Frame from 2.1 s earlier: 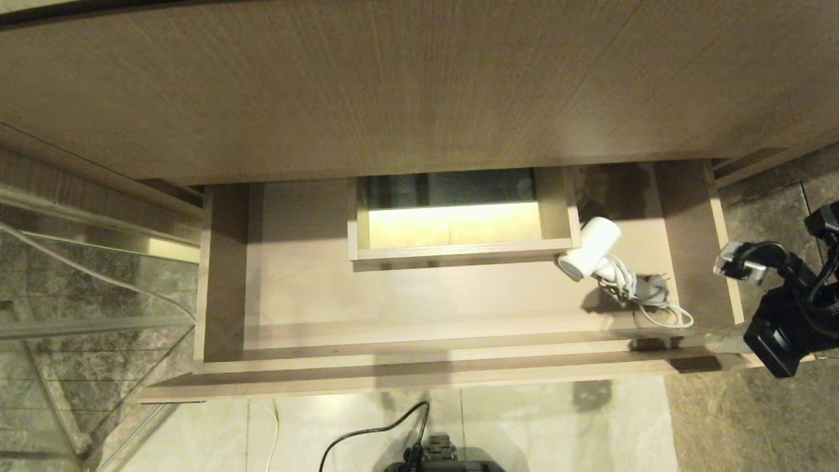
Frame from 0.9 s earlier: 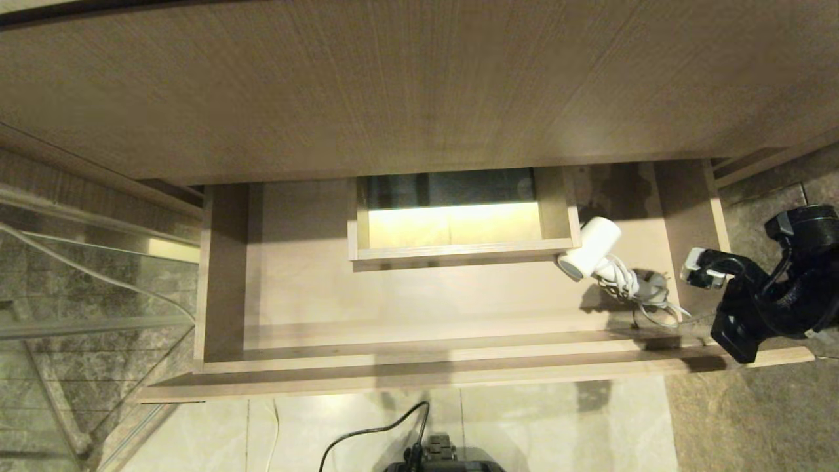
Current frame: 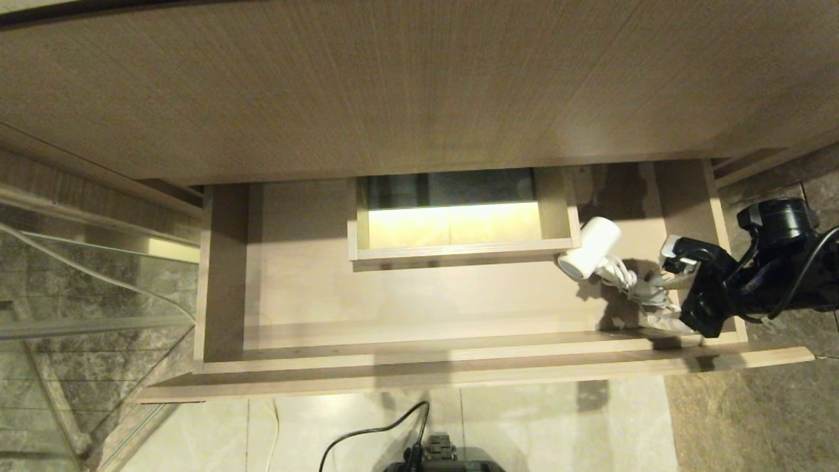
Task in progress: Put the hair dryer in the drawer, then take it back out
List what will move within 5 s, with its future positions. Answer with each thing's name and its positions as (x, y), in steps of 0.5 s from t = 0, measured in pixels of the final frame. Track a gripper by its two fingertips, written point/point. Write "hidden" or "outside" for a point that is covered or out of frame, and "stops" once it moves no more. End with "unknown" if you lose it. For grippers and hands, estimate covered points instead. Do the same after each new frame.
robot's right gripper: (647, 325)/(661, 291) (632, 308)/(651, 269) (623, 303)/(643, 263) (613, 297)/(635, 258) (610, 299)/(633, 262) (606, 296)/(631, 260) (604, 299)/(629, 265) (602, 302)/(627, 269) (608, 295)/(621, 279) (617, 287)/(628, 273) (624, 281)/(636, 267)

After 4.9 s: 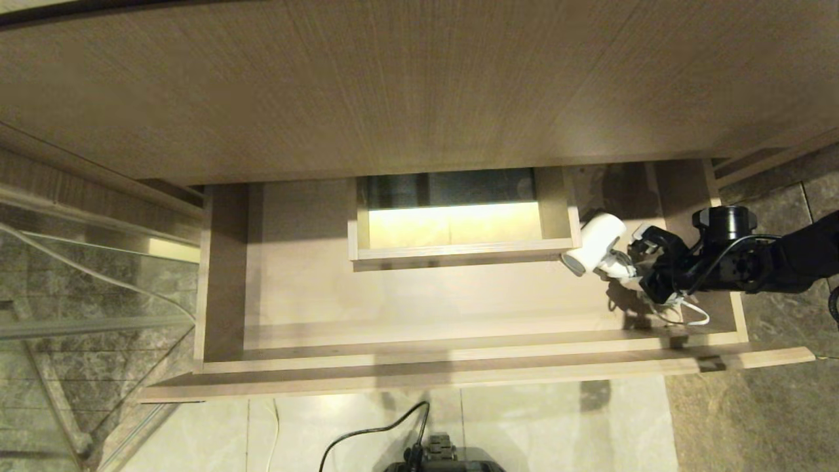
robot's right gripper: (622, 282)/(634, 268) (631, 278)/(644, 264) (637, 274)/(649, 260) (649, 255)/(649, 254) (653, 251)/(653, 250) (639, 259)/(648, 248) (627, 278)/(647, 250) (614, 285)/(637, 252) (605, 279)/(629, 246) stops

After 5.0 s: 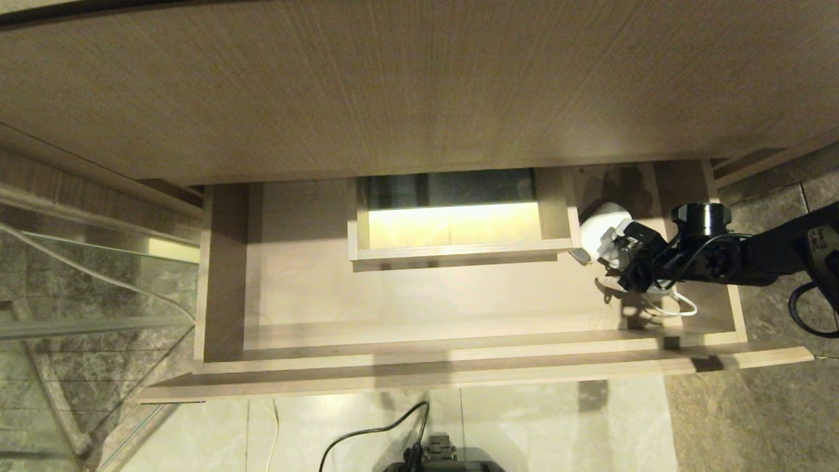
white hair dryer: (615, 248) (615, 248) (620, 246) (624, 242) (628, 236) (632, 229) (640, 219) (650, 209) (666, 210) (688, 223) (709, 266)
robot's right gripper: (600, 282)/(624, 249) (601, 278)/(623, 252) (612, 271)/(624, 257) (617, 267)/(628, 254) (623, 258)/(633, 246) (629, 252)/(639, 240) (637, 241)/(647, 229) (649, 232)/(661, 218) (668, 231)/(680, 215) (697, 256)/(709, 237) (723, 307)/(734, 283)

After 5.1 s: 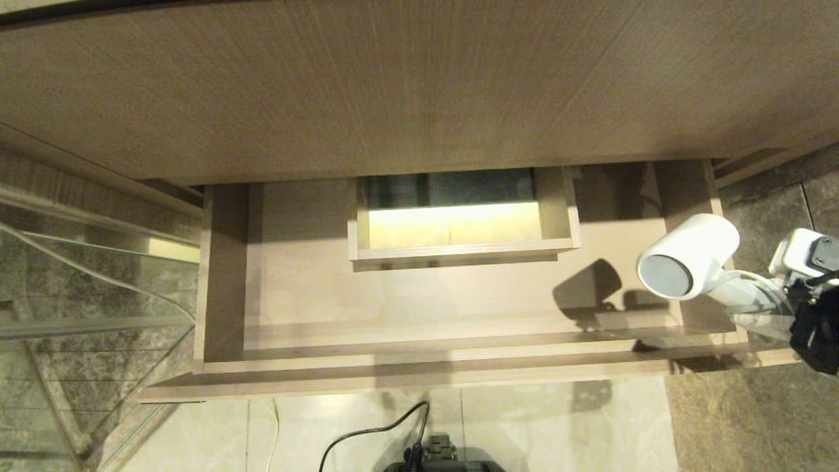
white hair dryer: (712, 273) (757, 337) (819, 296) hidden hidden hidden hidden hidden hidden hidden hidden
robot's right gripper: (728, 316)/(739, 291) (789, 393)/(798, 357) outside outside outside stops

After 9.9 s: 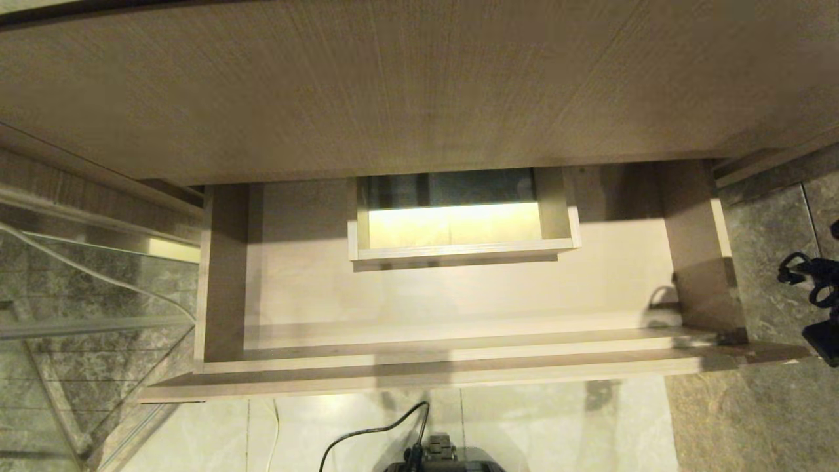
robot's right gripper: outside outside (825, 411)/(827, 410) (799, 409)/(800, 409) (789, 391)/(791, 391) (790, 385)/(792, 384) (791, 397)/(793, 397) (784, 392)/(786, 392) (778, 381)/(780, 381) (778, 371)/(780, 371) (778, 365)/(779, 364)

